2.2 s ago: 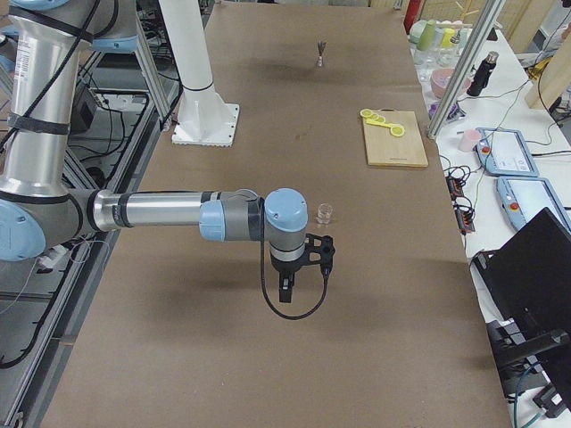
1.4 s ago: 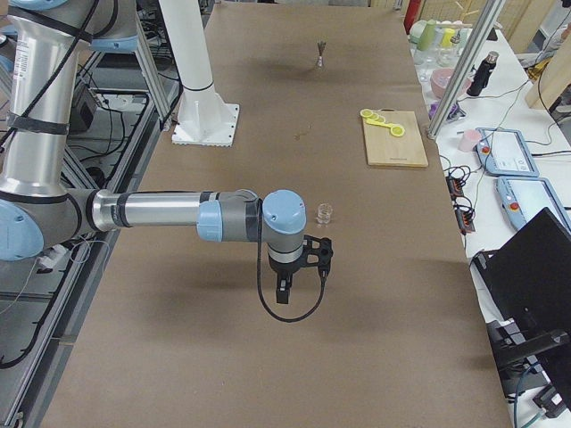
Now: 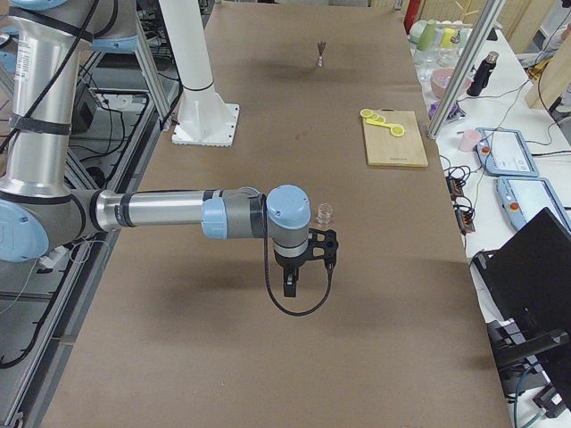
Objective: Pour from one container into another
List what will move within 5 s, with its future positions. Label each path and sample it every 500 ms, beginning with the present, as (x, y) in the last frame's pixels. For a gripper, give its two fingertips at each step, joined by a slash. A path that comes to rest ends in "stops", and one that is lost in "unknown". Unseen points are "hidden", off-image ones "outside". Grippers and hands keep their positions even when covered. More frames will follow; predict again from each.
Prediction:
robot's left gripper: outside outside outside outside outside outside outside outside (303, 5)/(310, 13) (298, 20)/(304, 26) (290, 26)/(295, 31)
robot's right gripper: (293, 260)/(291, 292) (294, 258)/(294, 289) (295, 249)/(299, 280) (298, 246)/(303, 276) (298, 256)/(305, 287) (294, 256)/(304, 285) (290, 247)/(303, 274) (295, 244)/(314, 266) (301, 242)/(324, 259) (304, 240)/(329, 254) (302, 237)/(327, 248)

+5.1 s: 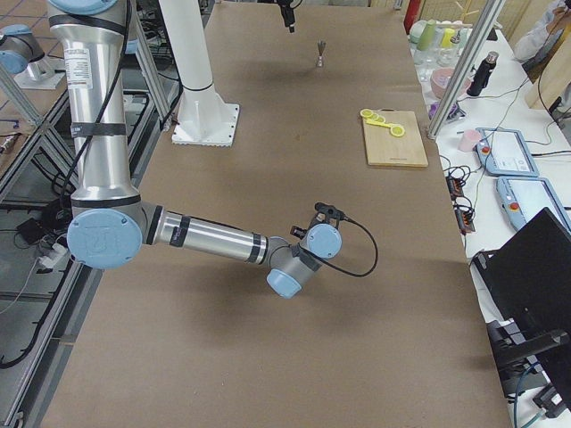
robot's left gripper: (289, 25)/(293, 31) (283, 24)/(287, 30) (284, 28)/(288, 34) (286, 31)/(289, 39) (292, 33)/(294, 43) (301, 30)/(302, 41) (304, 32)/(306, 43) (303, 37)/(307, 46) (304, 42)/(307, 51) (306, 47)/(309, 55) (307, 48)/(310, 57)
robot's right gripper: (301, 235)/(325, 246) (306, 231)/(330, 240) (318, 230)/(342, 238) (314, 220)/(338, 228) (312, 217)/(336, 225) (312, 218)/(336, 226) (314, 217)/(337, 226) (313, 214)/(336, 222) (313, 212)/(336, 220) (311, 212)/(334, 219) (310, 215)/(333, 223)

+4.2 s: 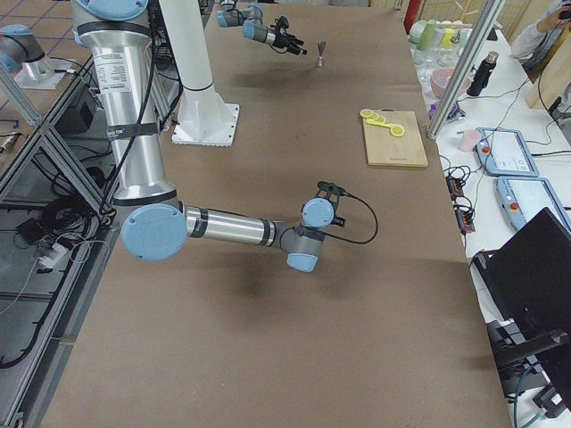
robot's left gripper: (305, 43)/(308, 52) (307, 48)/(309, 56) (307, 48)/(310, 57) (310, 47)/(313, 56) (313, 46)/(316, 55) (316, 47)/(321, 56) (318, 47)/(323, 55) (319, 47)/(324, 55) stops

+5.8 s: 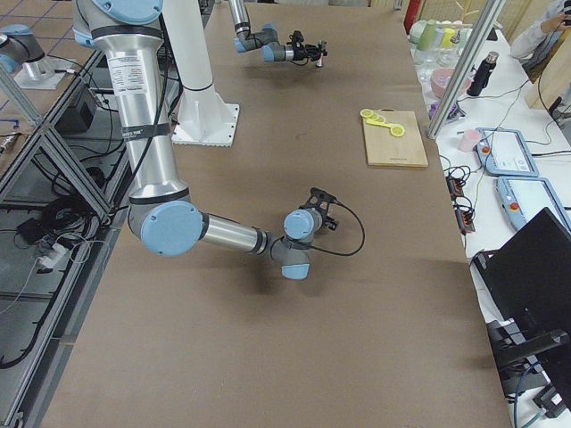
steel jigger: (321, 53) (321, 51) (322, 48) (322, 46) (323, 45) (325, 48) (327, 55) (327, 67) (327, 80) (321, 88) (317, 91)
robot's left gripper: (326, 48)/(327, 51) (326, 47)/(327, 50) (326, 45)/(327, 47) (327, 44)/(328, 46) (328, 44)/(329, 46) (332, 48)/(333, 50) (336, 58)/(335, 61) (338, 71)/(336, 74) (332, 86)/(330, 89) (329, 94)/(326, 97) (322, 96)/(319, 98)
robot's right gripper: (315, 211)/(333, 220) (316, 212)/(332, 220) (316, 212)/(332, 219) (317, 212)/(331, 219) (317, 212)/(331, 219) (318, 212)/(331, 218) (318, 211)/(330, 217) (319, 209)/(331, 214) (322, 201)/(333, 206) (324, 189)/(335, 194) (319, 178)/(330, 184)

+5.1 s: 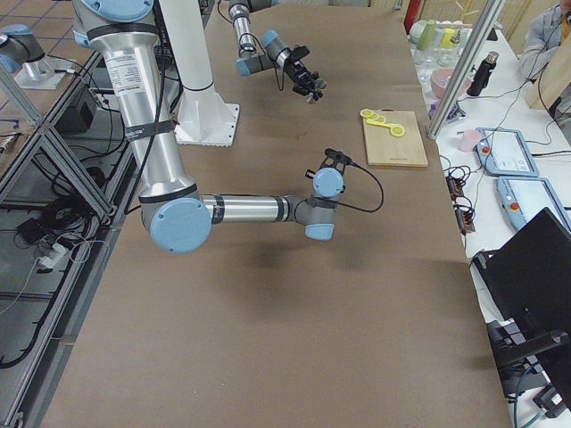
small clear glass cup: hidden hidden hidden hidden hidden (321, 112) (310, 106) (308, 101) (306, 97) (304, 94) (303, 92)
steel jigger: (316, 92) (309, 95) (303, 98) (301, 97) (298, 96) (298, 95) (302, 95) stops
robot's left gripper: (320, 97)/(317, 99) (313, 99)/(309, 101) (309, 103)/(306, 105) (300, 102)/(295, 104) (299, 102)/(295, 104) (304, 100)/(300, 102) (310, 98)/(306, 101) stops
robot's right gripper: (318, 176)/(330, 182) (320, 164)/(332, 168) (325, 152)/(338, 154) (328, 138)/(341, 139) (324, 121)/(337, 122) (312, 111)/(325, 113) (305, 108)/(317, 109) (303, 104)/(315, 105) (301, 99)/(313, 100) stops

